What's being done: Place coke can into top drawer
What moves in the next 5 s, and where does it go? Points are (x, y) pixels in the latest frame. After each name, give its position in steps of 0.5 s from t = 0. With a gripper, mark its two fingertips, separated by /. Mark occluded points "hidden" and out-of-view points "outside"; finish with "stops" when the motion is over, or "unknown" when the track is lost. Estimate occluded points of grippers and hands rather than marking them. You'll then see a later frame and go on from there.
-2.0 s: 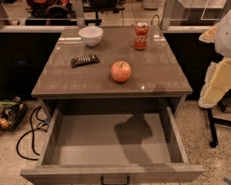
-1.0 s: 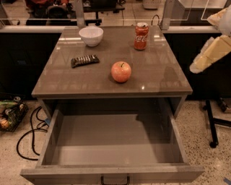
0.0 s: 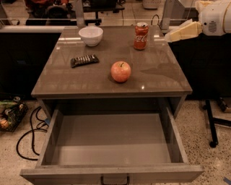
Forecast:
robot gripper: (167, 38)/(196, 4) (165, 37)/(195, 4) (157, 33)/(187, 6) (147, 28)/(178, 7) (138, 26)/(169, 10) (133, 31)/(163, 16) (129, 35)/(156, 20) (130, 34)/(147, 24) (130, 33)/(140, 26) (130, 33)/(138, 26) (129, 33)/(138, 26)

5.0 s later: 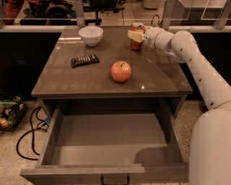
red coke can: (137, 36) (141, 33) (151, 25) (163, 19) (177, 18) (179, 35) (184, 57) (186, 76) (185, 86) (181, 88) (169, 96)
robot gripper: (129, 33)/(138, 26) (133, 30)/(142, 23) (141, 23)/(151, 16) (152, 16)/(164, 8) (165, 15)/(177, 5) (167, 33)/(180, 20) (170, 55)/(185, 42) (173, 75)/(188, 60) (173, 86)/(187, 72) (169, 87)/(183, 73) (157, 97)/(168, 82)

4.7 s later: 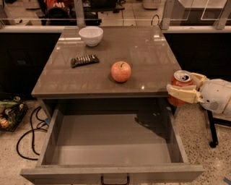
red coke can: (180, 88) (163, 100) (145, 112) (129, 122) (115, 128) (105, 132) (98, 133) (94, 132) stops
robot gripper: (168, 88)/(182, 74) (152, 102)/(162, 86) (135, 116)/(142, 99) (120, 128)/(124, 109) (107, 137)/(109, 117) (97, 142)/(100, 121) (90, 142)/(93, 123) (86, 141)/(90, 122) (86, 138)/(91, 121) (87, 136)/(93, 120) (87, 136)/(93, 119)

